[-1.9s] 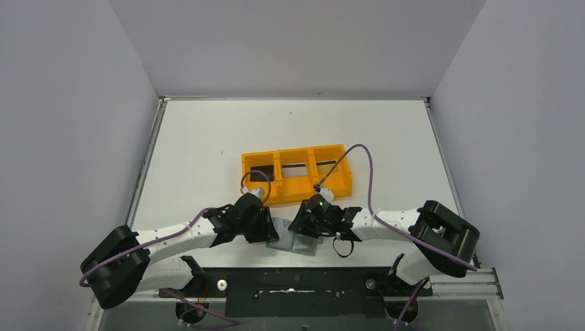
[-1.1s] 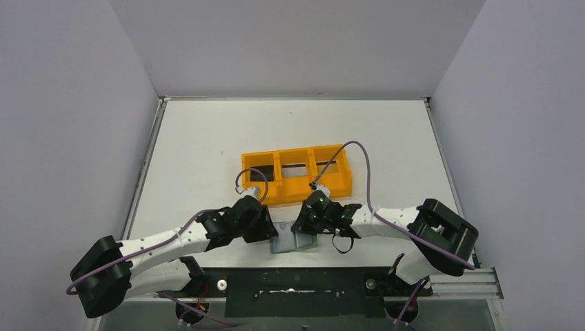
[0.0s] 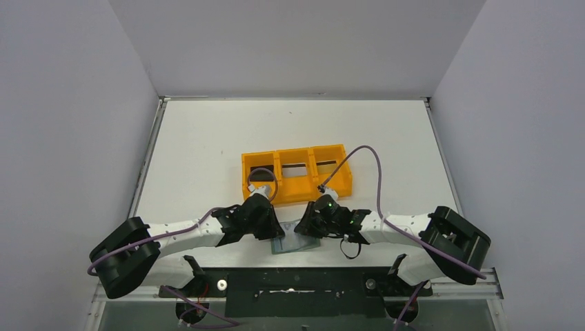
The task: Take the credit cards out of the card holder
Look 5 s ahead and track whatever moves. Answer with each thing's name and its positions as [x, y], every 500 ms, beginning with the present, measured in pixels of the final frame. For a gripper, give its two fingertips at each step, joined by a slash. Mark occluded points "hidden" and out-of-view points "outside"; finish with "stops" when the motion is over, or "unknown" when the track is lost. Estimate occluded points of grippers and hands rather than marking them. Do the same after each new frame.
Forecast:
robot's left gripper: [283, 235]/[284, 234] [282, 235]/[283, 235] [282, 235]/[282, 235] [283, 234]/[283, 234] [283, 234]/[283, 234] [283, 234]/[283, 234] [280, 234]/[284, 233] [290, 231]/[296, 230] [290, 238]/[293, 238] stops

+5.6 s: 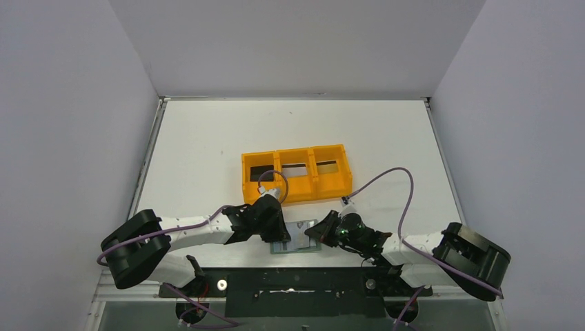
silver credit card: [299, 235] [305, 230] [311, 225] [312, 214] hidden hidden hidden hidden hidden hidden hidden
robot's left gripper: [290, 239]/[290, 239] [287, 239]/[289, 238] [278, 233]/[284, 232] [249, 215]/[265, 211] [215, 197]/[238, 190] [209, 195]/[234, 190] stops
robot's right gripper: [306, 233]/[306, 233] [312, 231]/[312, 231] [319, 229]/[319, 229] [315, 212]/[315, 212] [315, 192]/[315, 192] [306, 172]/[306, 172] [296, 167]/[296, 167] [291, 167]/[291, 167] [293, 166]/[293, 166] [292, 168]/[292, 165] [291, 168]/[292, 161]

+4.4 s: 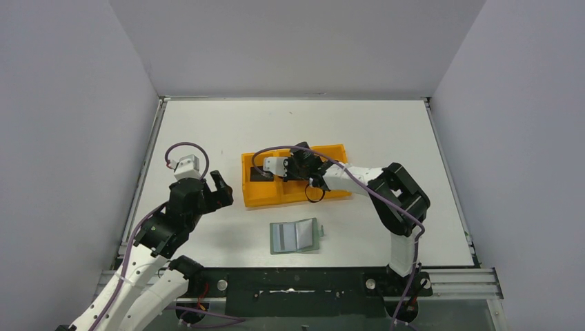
robot's right gripper: [292, 168]/[292, 165] [292, 170]/[293, 163] [278, 165]/[287, 158] [273, 227]/[284, 224] [279, 236]/[289, 235] [282, 239]/[286, 239] [281, 237]/[281, 237] [277, 230]/[280, 230] [279, 236]/[288, 235] [283, 236]/[283, 236] [285, 234]/[285, 234]

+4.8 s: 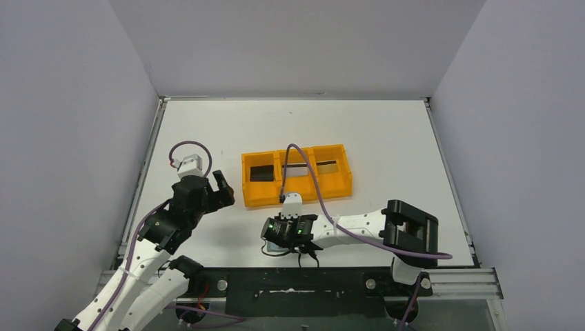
robot's left gripper: [207, 197]/[231, 190] [241, 204]/[259, 200] [268, 223]/[280, 219] [281, 235]/[290, 233] [290, 234]/[298, 232] [302, 234]/[303, 233] [295, 233]/[295, 233] [284, 229]/[284, 229] [297, 232]/[302, 233] [303, 228]/[311, 229] [281, 218]/[290, 218]
robot's right gripper: [284, 235]/[284, 235] [288, 233]/[288, 233] [293, 233]/[293, 233] [298, 233]/[298, 233] [301, 234]/[301, 234] [303, 234]/[304, 234] [304, 227]/[312, 229] [309, 231]/[318, 234] [307, 232]/[315, 235] [320, 227]/[327, 232] [311, 225]/[316, 227]

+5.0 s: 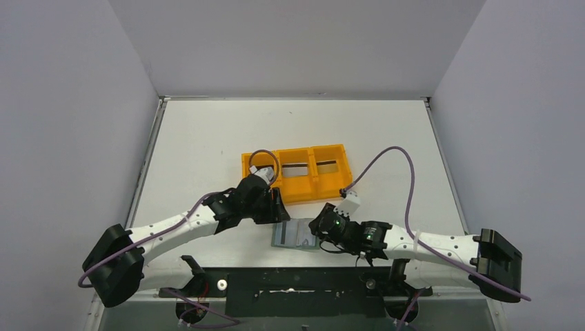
robot's left gripper: [280, 219]/[289, 218] [276, 218]/[286, 216] [289, 227]/[299, 225] [296, 232]/[304, 232] [296, 231]/[301, 231] [297, 232]/[298, 232] [297, 233]/[298, 233] [296, 232]/[300, 231] [292, 230]/[299, 229] [286, 227]/[296, 226] [286, 226]/[296, 225]

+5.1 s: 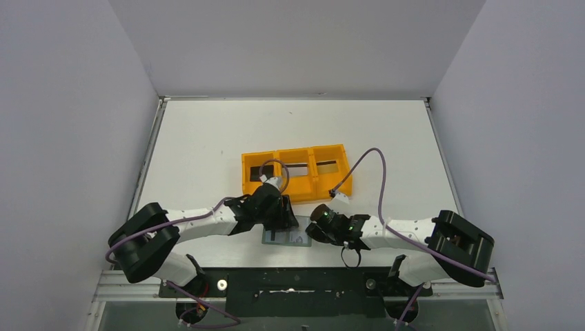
robot's left gripper: [288, 226]/[297, 225] [291, 229]/[298, 227] [291, 229]/[291, 229] [286, 232]/[286, 232] [286, 232]/[286, 232] [282, 232]/[284, 232] stops
robot's right gripper: [307, 231]/[308, 231] [307, 232]/[307, 232] [304, 230]/[305, 231] [307, 231]/[308, 231] [296, 231]/[298, 231] stops

